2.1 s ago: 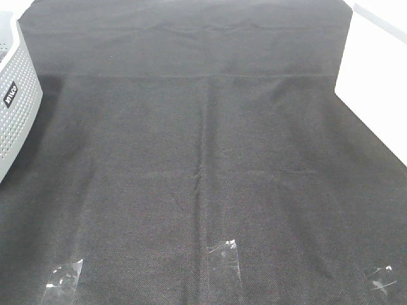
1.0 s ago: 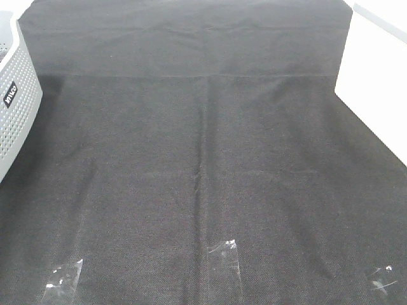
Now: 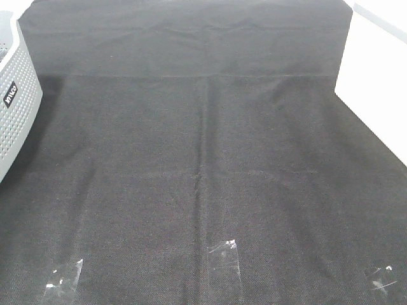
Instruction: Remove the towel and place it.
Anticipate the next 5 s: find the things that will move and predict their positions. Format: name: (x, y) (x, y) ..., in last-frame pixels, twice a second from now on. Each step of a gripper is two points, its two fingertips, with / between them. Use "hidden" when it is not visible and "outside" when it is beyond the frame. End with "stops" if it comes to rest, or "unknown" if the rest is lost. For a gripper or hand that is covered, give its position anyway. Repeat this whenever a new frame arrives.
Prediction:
blue towel: hidden hidden hidden hidden hidden hidden (1, 57) hidden hidden hidden (26, 60)

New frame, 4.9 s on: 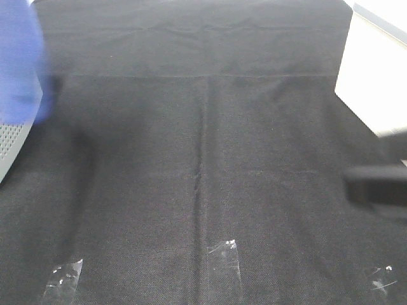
blue towel: (19, 62) (71, 50) (79, 62) (80, 63) (81, 65) (83, 66) (85, 67) (85, 68) (80, 59) (73, 46) (66, 33)
right gripper: (345, 186)/(379, 145) (293, 136)/(319, 101) (231, 105)/(252, 78) (174, 113)/(196, 86) (161, 122)/(182, 93) (149, 134)/(168, 102) (136, 147)/(155, 111) (136, 142)/(146, 125) outside outside outside

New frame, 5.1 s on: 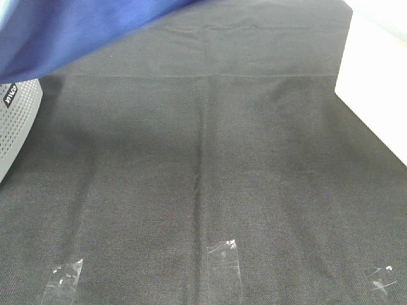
blue towel: (64, 29) (110, 44) (156, 59) (175, 60) (187, 49) (196, 40) (193, 45) (193, 49) (191, 56) (189, 59) (187, 59)

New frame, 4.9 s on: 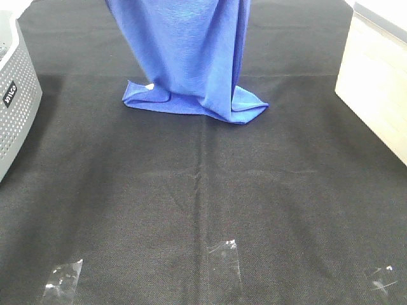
blue towel: (189, 59) (178, 59) (174, 84) (189, 129) (184, 177) (178, 202) (181, 219) (190, 218) (192, 216) (190, 215) (188, 213)
left gripper: outside outside (50, 53)/(58, 45) (19, 132)/(26, 124) (0, 238)/(3, 233) outside outside outside outside outside outside
right gripper: outside outside (321, 36)/(314, 29) (342, 129)/(334, 119) (354, 208)/(345, 194) (365, 257)/(355, 241) (373, 295)/(364, 285) outside outside outside outside

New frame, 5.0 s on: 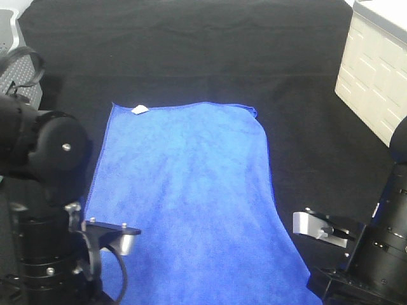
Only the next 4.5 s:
left gripper: outside outside outside outside (48, 210)/(100, 224) (31, 122)/(80, 123) (63, 99)/(105, 96) (76, 110)/(115, 104) (83, 120)/(119, 115) (87, 122)/(121, 116)
right gripper: outside outside outside outside (345, 191)/(291, 200) (349, 118)/(300, 110) (318, 94)/(277, 85) (303, 97)/(266, 86) (293, 113)/(260, 102) (289, 121)/(257, 110)

